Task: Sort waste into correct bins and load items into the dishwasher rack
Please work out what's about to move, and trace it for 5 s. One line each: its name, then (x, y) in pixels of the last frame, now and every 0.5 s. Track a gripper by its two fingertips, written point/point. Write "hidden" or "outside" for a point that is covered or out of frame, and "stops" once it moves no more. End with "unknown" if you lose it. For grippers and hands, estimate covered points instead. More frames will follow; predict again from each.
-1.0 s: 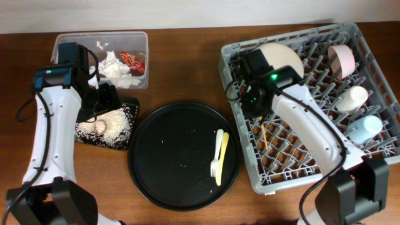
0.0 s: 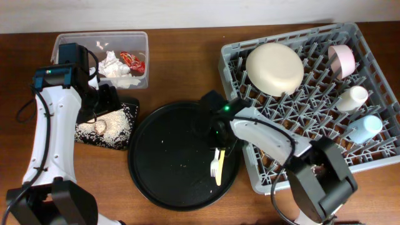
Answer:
white plastic fork: (216, 153) (216, 151) (218, 153) (218, 149) (214, 153) (212, 152) (209, 149) (206, 150) (215, 141) (243, 115) (249, 114)
robot's right gripper: (213, 147)/(228, 147) (215, 154)/(217, 154) (216, 158)/(222, 158) (220, 155)/(224, 155) (206, 154)/(214, 154) (210, 152)/(213, 152) (205, 156)/(217, 155) (202, 165)/(212, 164) (205, 158)/(210, 157) (259, 125)/(264, 122) (241, 120)/(256, 116)

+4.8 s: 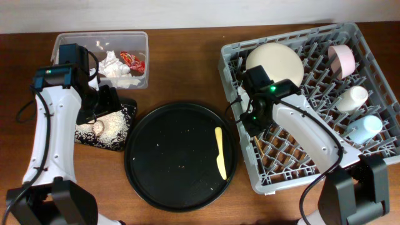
white plastic fork: (248, 110) (249, 121) stops
yellow plastic knife: (221, 153) (221, 153) (222, 152) (237, 141) (252, 131) stops
robot's left gripper: (95, 118)/(119, 108) (95, 118)/(119, 109) (95, 118)/(119, 109) (95, 118)/(119, 109) (95, 118)/(119, 109) (129, 104)/(161, 105) (115, 143)/(149, 146) (114, 146)/(148, 148) (115, 146)/(149, 148) (113, 146)/(147, 148) (105, 142)/(140, 143)
robot's right gripper: (250, 130)/(263, 124) (215, 151)/(230, 149) (218, 148)/(220, 147) (248, 109)/(249, 109) (252, 120)/(253, 120) (275, 97)/(303, 101) (301, 136)/(337, 138) (300, 142)/(338, 142) (275, 140)/(307, 135) stops

